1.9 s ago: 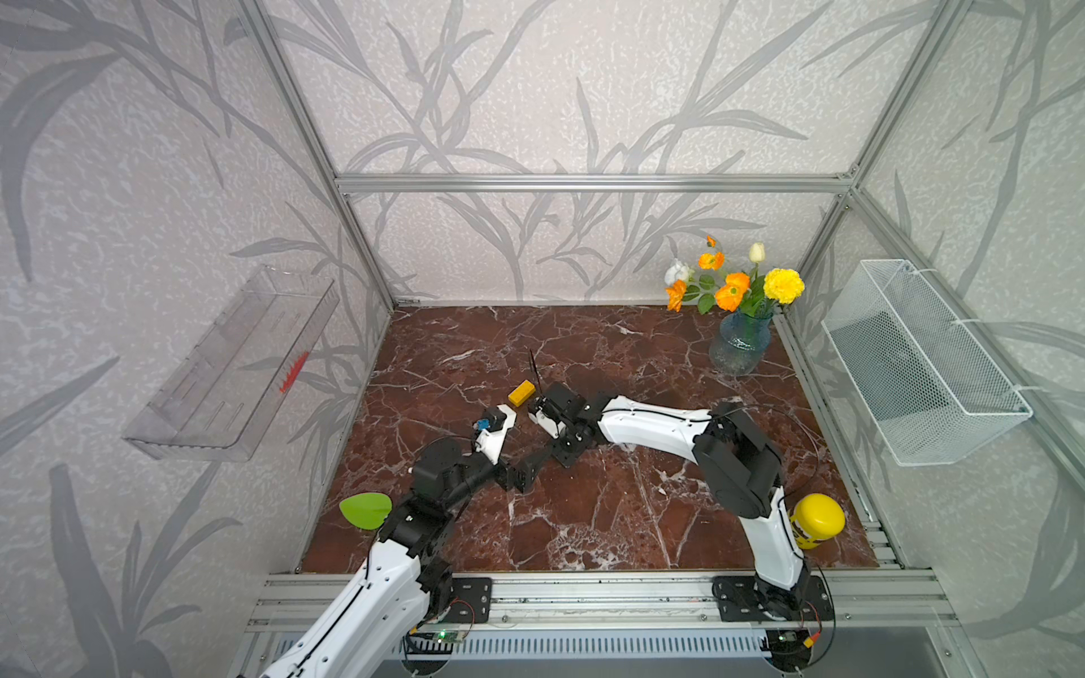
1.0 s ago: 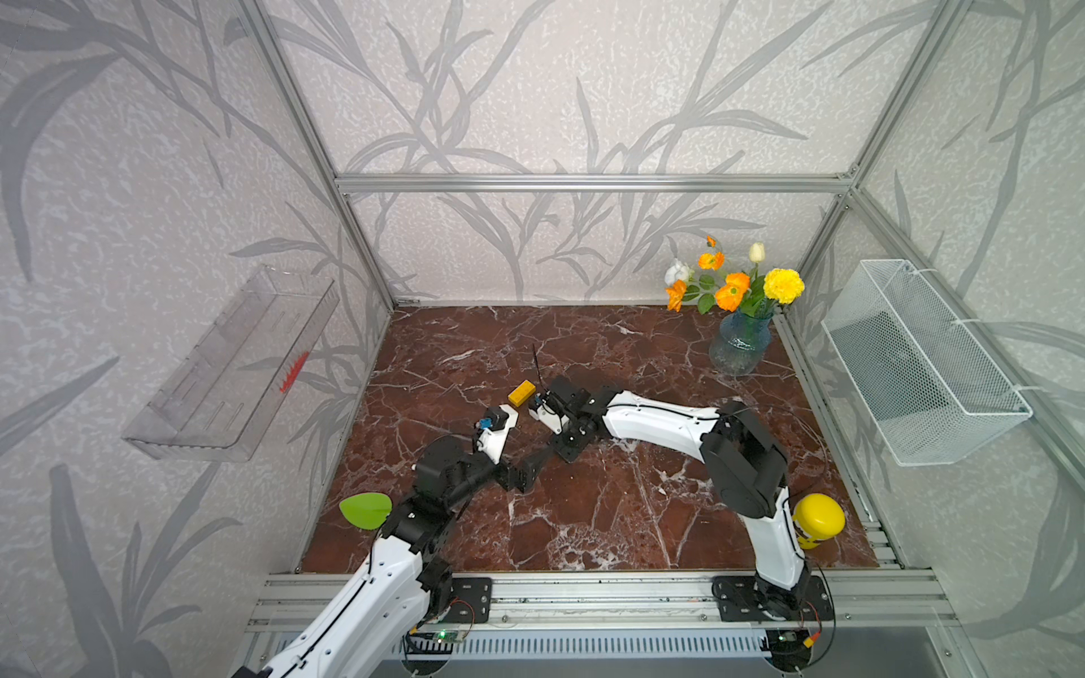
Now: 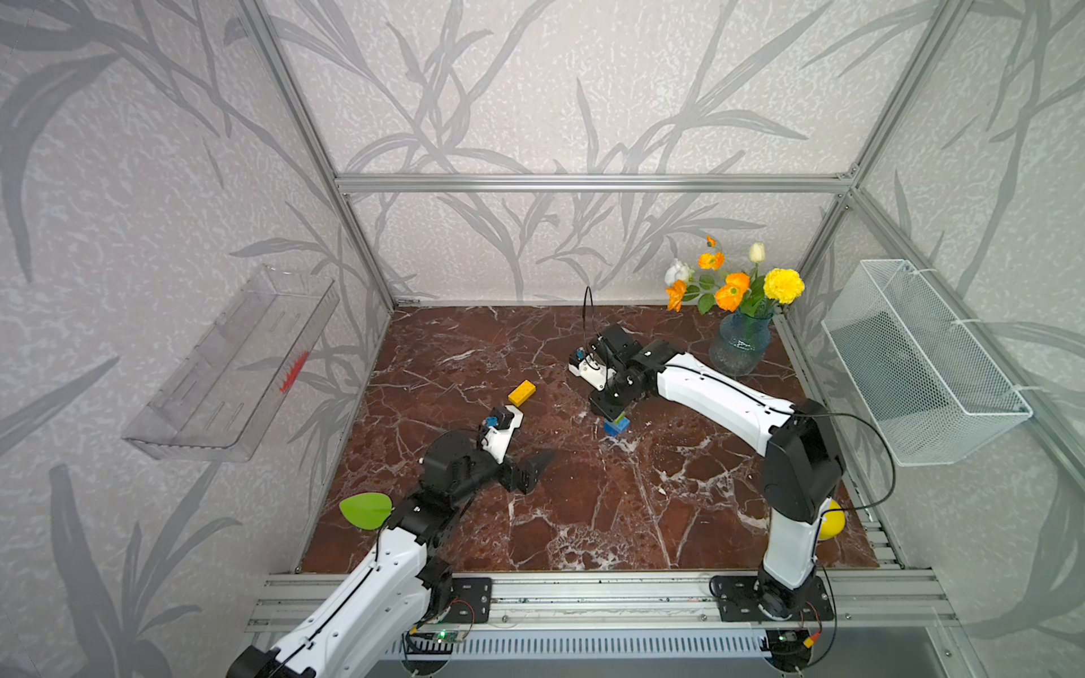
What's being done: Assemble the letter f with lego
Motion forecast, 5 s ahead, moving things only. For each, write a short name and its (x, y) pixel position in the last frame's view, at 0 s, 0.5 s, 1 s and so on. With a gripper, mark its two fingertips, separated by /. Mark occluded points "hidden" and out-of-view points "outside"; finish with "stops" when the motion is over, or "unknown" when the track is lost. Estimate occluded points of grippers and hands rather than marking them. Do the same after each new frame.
robot's left gripper: (521, 425)/(553, 453) (521, 425)/(553, 453) (524, 426)/(555, 455) (526, 429)/(556, 458) (526, 430)/(557, 459) (527, 428)/(557, 458) (527, 428)/(557, 458) (527, 428)/(557, 457) (527, 400)/(560, 430) (527, 386)/(562, 409) (518, 396)/(555, 417)

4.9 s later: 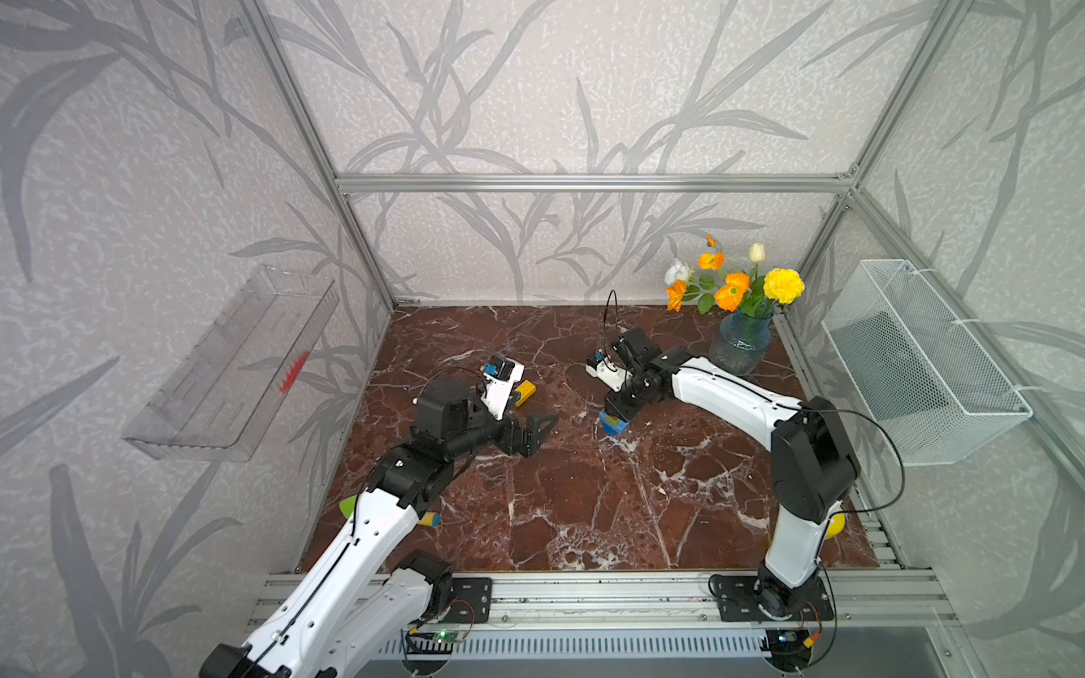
robot's left gripper: (521, 395)/(557, 417) (512, 401)/(551, 419) (478, 417)/(523, 422) stops
robot's right gripper: (608, 412)/(618, 402) (611, 417)/(625, 403) (570, 378)/(586, 360) (530, 384)/(540, 368) (519, 389)/(529, 379) (520, 391)/(527, 384) (532, 408)/(538, 402) (517, 375)/(523, 368) (515, 389)/(521, 383) stops

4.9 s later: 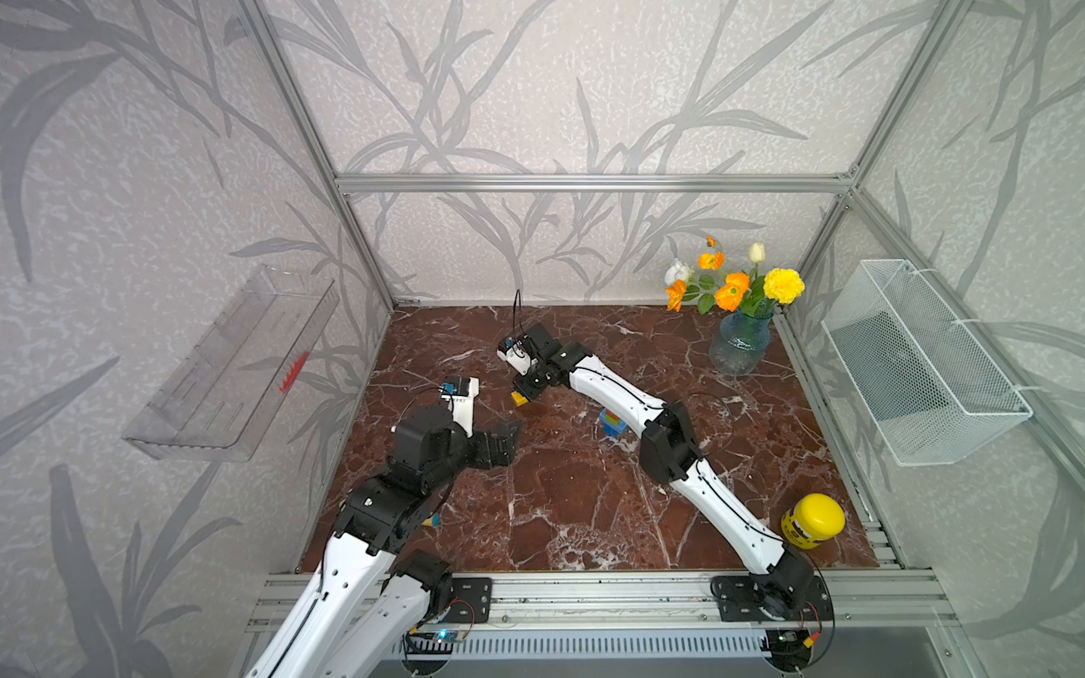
long yellow lego brick: (524, 393) (529, 396) (534, 399) (539, 402) (539, 402) (540, 405) stops
robot's right gripper: (517, 389)/(523, 382) (529, 394)/(535, 388) (535, 371)/(542, 365) (541, 378)/(546, 373) (540, 384)/(545, 379) (545, 392)/(549, 388) (557, 409)/(561, 405) (544, 404)/(555, 391) (533, 415)/(545, 401) stops

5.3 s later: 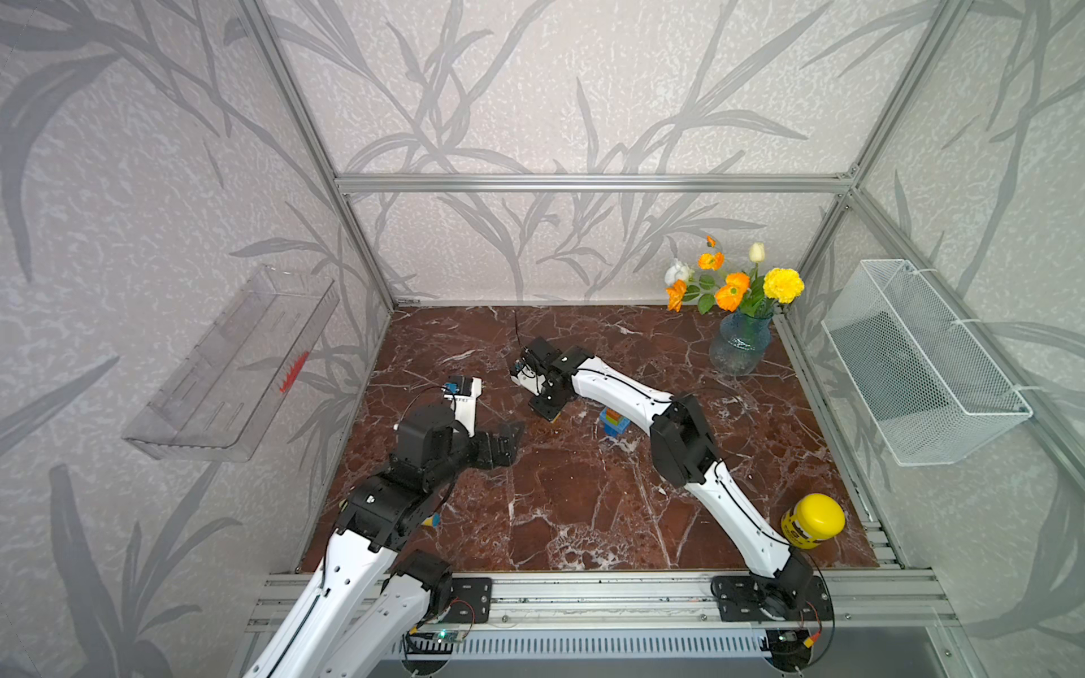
long yellow lego brick: (548, 410) (556, 373) (597, 363) (609, 386) (610, 394) (611, 399) (612, 402) stops
robot's left gripper: (479, 420)/(523, 425) (492, 407)/(535, 413) (539, 385)/(576, 402) (556, 432)/(591, 460) stops
robot's right gripper: (540, 413)/(548, 403) (554, 372)/(562, 362) (593, 364)/(602, 354) (610, 391)/(618, 381) (610, 395)/(616, 384) (609, 401)/(615, 390) (613, 407)/(620, 397) stops

